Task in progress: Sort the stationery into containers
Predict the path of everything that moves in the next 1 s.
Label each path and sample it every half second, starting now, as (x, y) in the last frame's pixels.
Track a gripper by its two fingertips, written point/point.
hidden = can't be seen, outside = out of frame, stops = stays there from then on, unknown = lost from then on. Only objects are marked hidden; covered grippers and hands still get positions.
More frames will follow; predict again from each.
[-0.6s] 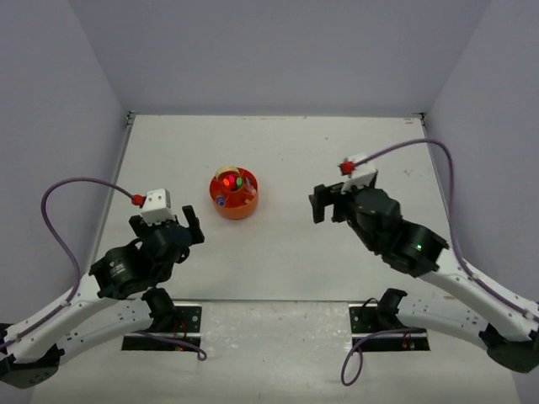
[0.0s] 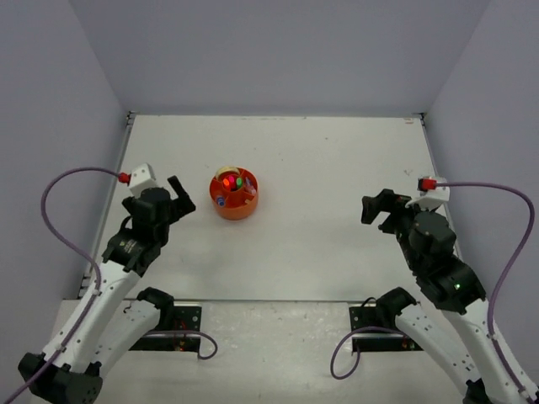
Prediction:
robot's left gripper: (156, 207)/(186, 194) (124, 199)/(160, 192) (120, 203)/(158, 198)
robot's right gripper: (365, 196)/(396, 202) (385, 211)/(419, 216) (382, 217)/(416, 221)

